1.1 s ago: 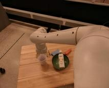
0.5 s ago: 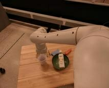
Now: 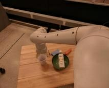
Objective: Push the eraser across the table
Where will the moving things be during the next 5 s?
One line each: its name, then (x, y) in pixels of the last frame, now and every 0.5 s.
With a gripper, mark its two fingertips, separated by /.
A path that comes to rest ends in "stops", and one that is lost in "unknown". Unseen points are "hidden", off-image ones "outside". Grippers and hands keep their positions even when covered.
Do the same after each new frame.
robot's right gripper: (38, 58)/(49, 57) (38, 58)/(49, 57) (40, 58)/(47, 57) (43, 49)/(44, 49) (43, 48)/(44, 47) (45, 48)/(46, 48) (46, 50)/(47, 50) (47, 50)/(47, 50) (45, 48)/(46, 48) (44, 51)/(45, 51) (47, 51)/(47, 51)

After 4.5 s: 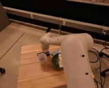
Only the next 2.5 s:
black eraser with white stripes: (43, 54) (43, 54) (43, 54) (39, 55) (33, 55) (33, 54)
robot's right gripper: (44, 51)/(45, 51) (47, 51)/(47, 51) (47, 52)/(47, 52) (42, 52)/(43, 52) (37, 51)/(37, 51) (37, 48)/(37, 48)

